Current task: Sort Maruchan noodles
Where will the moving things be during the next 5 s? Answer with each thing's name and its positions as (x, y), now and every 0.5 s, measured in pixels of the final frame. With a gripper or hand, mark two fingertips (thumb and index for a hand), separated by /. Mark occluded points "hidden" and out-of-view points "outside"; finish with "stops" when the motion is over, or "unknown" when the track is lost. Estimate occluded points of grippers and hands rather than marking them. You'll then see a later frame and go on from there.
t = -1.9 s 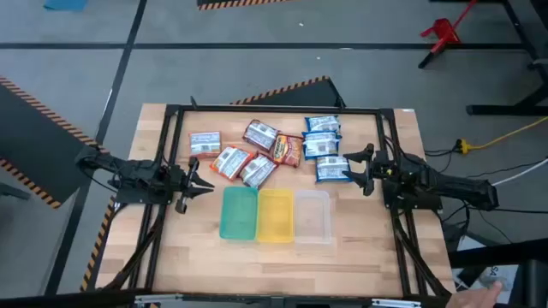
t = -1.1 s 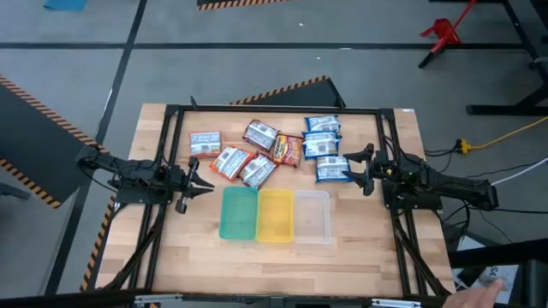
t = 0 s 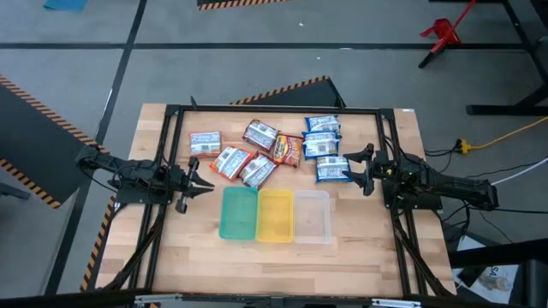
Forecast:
robot's left gripper: (215, 186)/(214, 189) (216, 173)/(216, 175) (215, 178)/(215, 181) (200, 157)/(199, 160) (185, 140)/(185, 142) (194, 138)/(194, 144) (195, 123)/(200, 129) (197, 142)/(204, 148) (189, 149)/(197, 155) (189, 153)/(200, 161) (190, 151)/(201, 159)
robot's right gripper: (342, 171)/(343, 157) (342, 171)/(343, 157) (342, 169)/(344, 155) (342, 168)/(345, 153) (343, 166)/(344, 154) (347, 162)/(346, 152) (349, 151)/(350, 143) (346, 154)/(349, 146) stops

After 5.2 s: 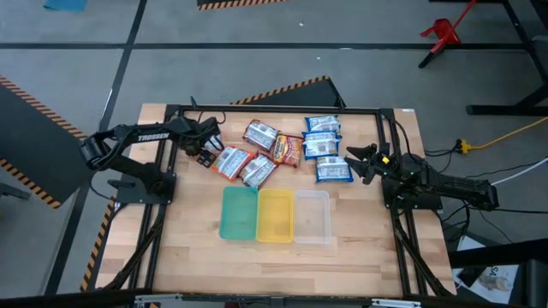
orange noodle packet with white label: (205, 144) (208, 142) (208, 142) (210, 141) (208, 138) (210, 135) (212, 131) (230, 147) (248, 161) (283, 177) (302, 196)
robot's left gripper: (193, 150)/(203, 158) (194, 150)/(204, 158) (196, 152)/(206, 159) (195, 150)/(203, 154) (200, 151)/(201, 152) (201, 151)/(201, 151) (209, 148)/(209, 148) (222, 163)/(223, 164) (238, 171)/(238, 172) (270, 172)/(270, 173) (297, 178)/(297, 178)

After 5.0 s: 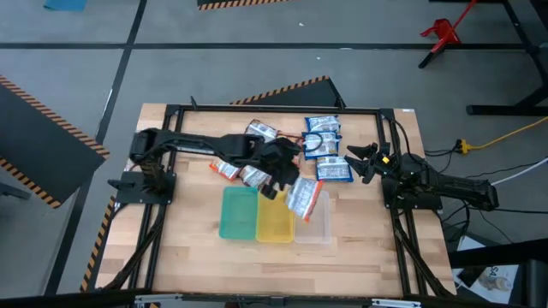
orange noodle packet with white label: (303, 198) (314, 203) (317, 210) stops
robot's left gripper: (298, 178)/(298, 179) (306, 188)/(305, 188) (307, 197)/(307, 197) (305, 199)/(305, 200) (303, 197)/(303, 199) (303, 196)/(301, 202) (305, 167)/(303, 177) (284, 133)/(283, 143) (293, 125)/(294, 134) (305, 152)/(299, 161) (304, 160)/(297, 168)

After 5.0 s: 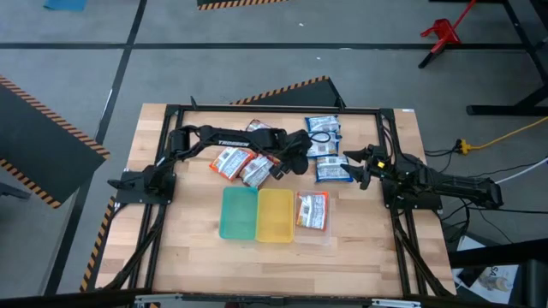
red and yellow Maruchan packet: (283, 150) (283, 150) (283, 148) (283, 146) hidden hidden hidden hidden hidden (275, 219) (275, 220)
robot's left gripper: (304, 160)/(297, 168) (304, 160)/(297, 167) (300, 160)/(296, 164) (296, 158)/(296, 158) (301, 149)/(301, 149) (300, 149)/(300, 149) (299, 171)/(299, 171) (294, 190)/(294, 190) (291, 203)/(291, 203) (288, 210)/(288, 210) (288, 218)/(286, 221)

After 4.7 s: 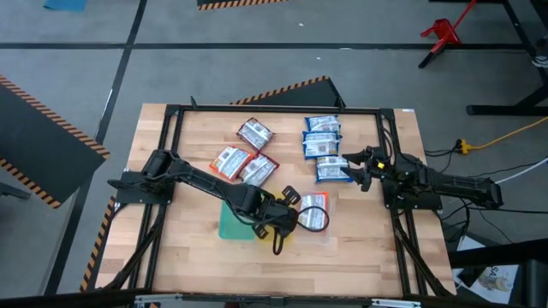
robot's left gripper: (288, 212)/(287, 213) (290, 218)/(287, 222) (279, 207)/(277, 211) (267, 143)/(267, 150) (298, 126)/(298, 137) (314, 114)/(315, 124) (314, 119)/(315, 128) (311, 121)/(313, 130) (306, 118)/(308, 127) (287, 82)/(291, 94) (273, 88)/(278, 100)
robot's right gripper: (340, 167)/(342, 157) (340, 169)/(342, 158) (340, 169)/(342, 158) (340, 169)/(342, 158) (340, 169)/(342, 158) (340, 169)/(342, 158) (340, 169)/(342, 158) (340, 169)/(342, 158) (345, 147)/(355, 141) (343, 130)/(344, 130) (346, 125)/(346, 125)

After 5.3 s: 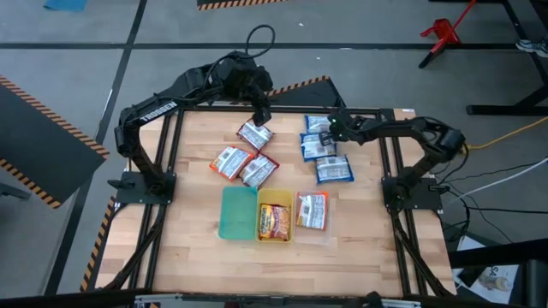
blue noodle packet: (322, 127) (298, 136) (299, 136) (299, 136) (297, 137) (291, 143) (287, 151) stops
blue noodle packet: (319, 146) (298, 169) (298, 169) (298, 169) (298, 169) (297, 171) (296, 177) stops
hand on the left: outside outside outside (229, 306)/(234, 291) (227, 306)/(230, 294) outside outside (233, 306)/(240, 292) (242, 305)/(253, 288) stops
robot's left gripper: (272, 90)/(276, 101) (270, 93)/(274, 105) (275, 106)/(278, 116) (274, 118)/(277, 130) (267, 113)/(271, 126) (261, 106)/(266, 119) (264, 119)/(266, 132) (274, 128)/(272, 141) (279, 133)/(274, 145) (278, 140)/(272, 150) (277, 141)/(273, 148)
robot's right gripper: (332, 133)/(332, 133) (301, 146)/(301, 146) (317, 129)/(317, 129) (326, 136)/(331, 129) (319, 123)/(326, 119) (295, 142)/(300, 137) (293, 129)/(297, 123) (318, 122)/(322, 115) (320, 127)/(323, 119) stops

